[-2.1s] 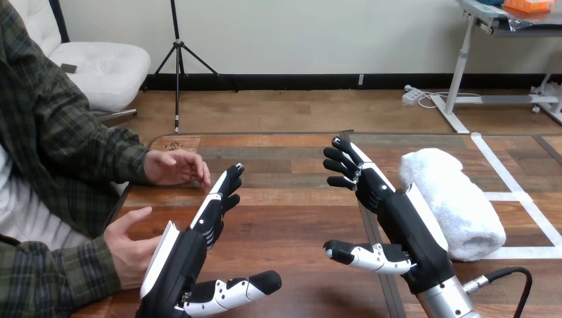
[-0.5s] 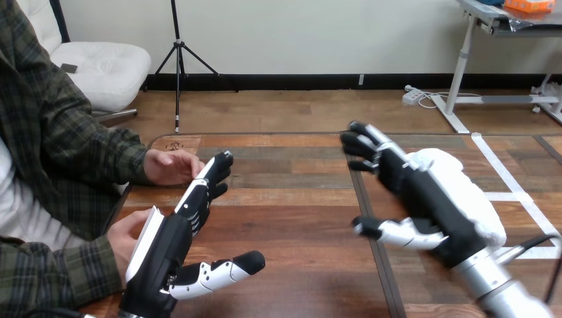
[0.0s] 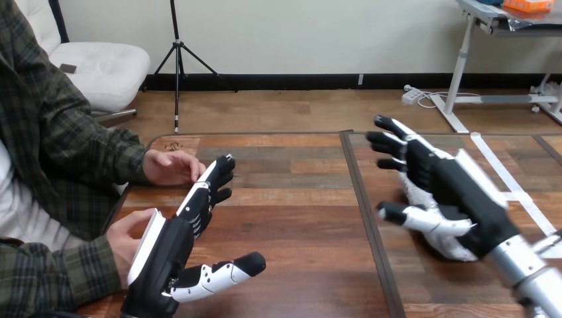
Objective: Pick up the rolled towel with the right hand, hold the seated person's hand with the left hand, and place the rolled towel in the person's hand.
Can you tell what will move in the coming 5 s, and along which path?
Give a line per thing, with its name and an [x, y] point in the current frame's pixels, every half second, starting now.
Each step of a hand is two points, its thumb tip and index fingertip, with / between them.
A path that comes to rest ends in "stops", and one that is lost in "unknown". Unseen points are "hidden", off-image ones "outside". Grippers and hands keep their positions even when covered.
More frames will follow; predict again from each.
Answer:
left robot hand: [263, 261]/[232, 157] [265, 262]/[233, 158] [268, 261]/[236, 158] [273, 263]/[242, 160] [279, 265]/[248, 161] [284, 268]/[254, 163] [288, 272]/[257, 166] [289, 274]/[257, 169] [289, 277]/[258, 170] [289, 280]/[259, 168] [291, 285]/[261, 165]
right robot hand: [378, 209]/[377, 119] [399, 202]/[397, 126] [407, 194]/[416, 128] [430, 171]/[448, 109] [453, 148]/[480, 89] [472, 128]/[507, 72] [476, 117]/[515, 66] [480, 126]/[522, 85] [475, 146]/[518, 117] [454, 167]/[497, 142] [423, 177]/[464, 150]
human hand on the right: [169, 162]/[195, 180] [168, 165]/[192, 184] [168, 167]/[191, 185] [167, 168]/[190, 186] [166, 169]/[188, 187] [165, 171]/[187, 188] [165, 172]/[187, 189] [165, 174]/[186, 190] stops

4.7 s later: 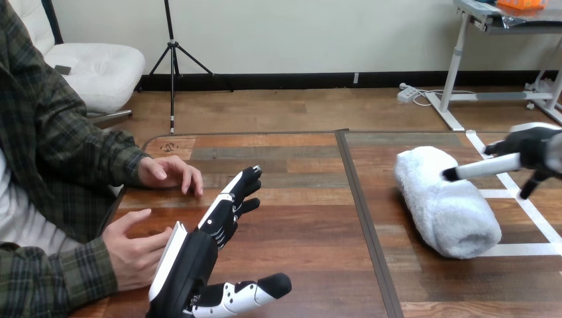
rolled white towel: [448, 203] [451, 204] [449, 202] [447, 201] [443, 201] [441, 204] [435, 212] [422, 224] [405, 239] [391, 251] [371, 276]
left robot hand: [289, 282]/[259, 168] [292, 287]/[263, 162] [290, 296]/[261, 167] [288, 302]/[259, 169] [285, 304]/[255, 162] [278, 309]/[251, 160] [268, 309]/[242, 155] [262, 306]/[236, 146] [266, 309]/[241, 145] [267, 311]/[244, 144] [269, 309]/[246, 142]
right robot hand: [443, 175]/[485, 150] [410, 179]/[450, 149] [401, 179]/[441, 147] [392, 180]/[432, 145] [385, 185]/[422, 146] [382, 195]/[417, 153] [383, 205]/[411, 161] [375, 215]/[391, 172] [357, 228]/[371, 185] [343, 240]/[355, 196] [325, 269]/[325, 220]

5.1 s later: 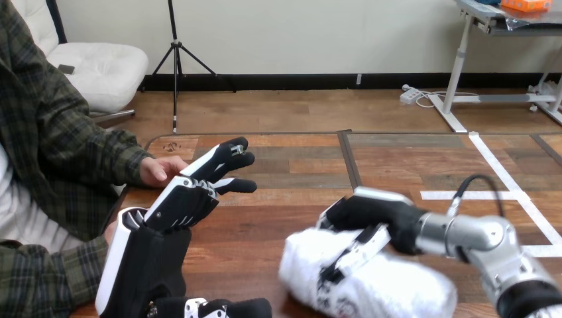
rolled white towel: [367, 282] [356, 297] [356, 280] [360, 250] [363, 223] [362, 203] [357, 193] [352, 190] stops
left robot hand: [270, 308]/[246, 141] [273, 310]/[250, 141] [273, 311]/[254, 145] [263, 315]/[243, 150] [260, 317]/[239, 164] [259, 317]/[238, 184] [256, 317]/[234, 207] [229, 317]/[208, 199] [203, 310]/[183, 190] [163, 284]/[153, 172] [148, 256]/[148, 152]
right robot hand: [321, 276]/[319, 226] [312, 293]/[304, 240] [317, 267]/[311, 221] [328, 221]/[323, 180] [339, 190]/[342, 152] [345, 165]/[354, 130] [342, 152]/[355, 120] [337, 149]/[350, 117] [334, 147]/[347, 113] [334, 150]/[344, 112] [332, 151]/[342, 112]

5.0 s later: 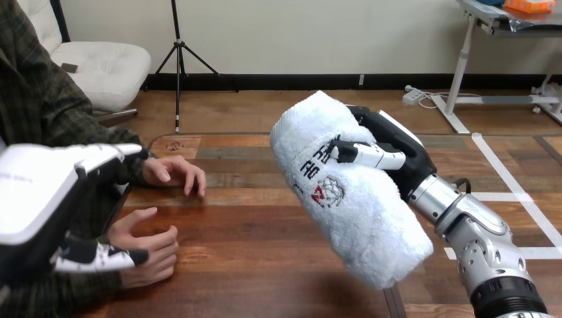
rolled white towel: [350, 189] [352, 189] [360, 181] [375, 183] [390, 186] [429, 170] [466, 159] [496, 154] [497, 154] [498, 154] [489, 154]
left robot hand: [148, 256]/[148, 152] [117, 244]/[128, 146] [101, 263]/[117, 168] [107, 282]/[115, 192] [113, 302]/[114, 217] [117, 298]/[118, 216] [120, 289]/[124, 213] [121, 282]/[131, 214] [122, 280]/[129, 211] [123, 278]/[127, 207] [126, 274]/[126, 205]
right robot hand: [332, 151]/[342, 112] [335, 149]/[344, 109] [349, 137]/[356, 101] [367, 134]/[372, 99] [385, 132]/[388, 97] [435, 113]/[435, 76] [485, 95]/[481, 54] [530, 82]/[522, 35] [530, 80]/[522, 34] [530, 79]/[522, 33] [517, 81]/[512, 34]
human hand on the left: [156, 210]/[175, 228] [157, 211]/[174, 228] [159, 214]/[173, 228] [161, 218]/[174, 229] [163, 222]/[175, 231] [166, 221]/[179, 229] [171, 217]/[183, 222] [177, 211]/[187, 213] [174, 200]/[186, 203] [172, 190]/[185, 192] [167, 190]/[182, 189]

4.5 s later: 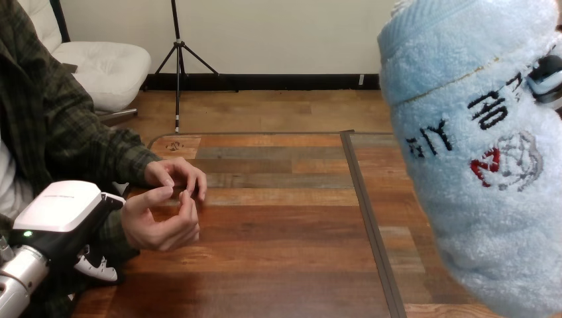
rolled white towel: [498, 154] [489, 154] [480, 154] [458, 152] [412, 156] [372, 170] [343, 181] [323, 189] [310, 195] [312, 194] [320, 193]
left robot hand: [123, 278]/[127, 207] [126, 274]/[126, 205] [129, 269]/[124, 203] [134, 260]/[123, 196] [145, 246]/[127, 186] [159, 235]/[136, 175] [178, 228]/[151, 160] [196, 224]/[166, 149] [212, 225]/[183, 149] [226, 226]/[195, 151] [240, 227]/[209, 150]
right robot hand: [530, 79]/[522, 33] [517, 81]/[512, 34] [505, 82]/[502, 35] [473, 87]/[472, 37] [414, 105]/[417, 46] [362, 126]/[365, 60] [324, 140]/[328, 77] [298, 150]/[304, 93] [284, 158]/[288, 102] [283, 157]/[285, 103] [292, 155]/[294, 103]
human hand on the left: [172, 190]/[185, 192] [167, 190]/[182, 189] [162, 191]/[178, 186] [158, 188]/[176, 181] [169, 189]/[179, 168] [172, 172]/[193, 157] [177, 147]/[216, 158] [194, 124]/[237, 163] [220, 106]/[260, 161] [241, 110]/[291, 139] [250, 108]/[298, 132]
human hand on the right: [172, 186]/[189, 196] [172, 188]/[189, 196] [173, 189]/[190, 197] [173, 190]/[191, 196] [174, 191]/[192, 196] [177, 190]/[193, 193] [179, 191]/[197, 189] [180, 192]/[203, 191] outside outside outside

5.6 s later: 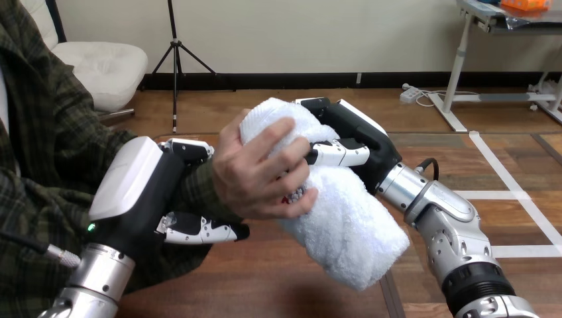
rolled white towel: [321, 192] [317, 190] [314, 191] [315, 193] [317, 194] [319, 194] [317, 190] [314, 186] [311, 181] [307, 178] [304, 176]
left robot hand: [249, 232]/[215, 154] [250, 239]/[218, 157] [247, 243]/[214, 160] [244, 241]/[212, 162] [243, 233]/[212, 158] [245, 226]/[214, 148] [248, 221]/[217, 134] [252, 216]/[220, 121] [249, 216]/[215, 121] [243, 214]/[207, 118] [237, 212]/[198, 114]
right robot hand: [299, 155]/[296, 102] [298, 152]/[294, 101] [293, 153]/[292, 103] [293, 154]/[294, 105] [293, 157]/[297, 108] [292, 153]/[291, 106] [291, 140]/[276, 99] [291, 127]/[260, 91] [300, 109]/[268, 77] [312, 99]/[280, 69] [325, 91]/[292, 62]
human hand on the left: [249, 111]/[292, 121] [237, 95]/[291, 112] [232, 105]/[286, 111] [239, 121]/[288, 119] [251, 117]/[283, 124] [264, 102]/[269, 119] [256, 103]/[262, 120] [247, 104]/[255, 121] [238, 105]/[250, 123] [235, 104]/[249, 121] [234, 102]/[249, 119]

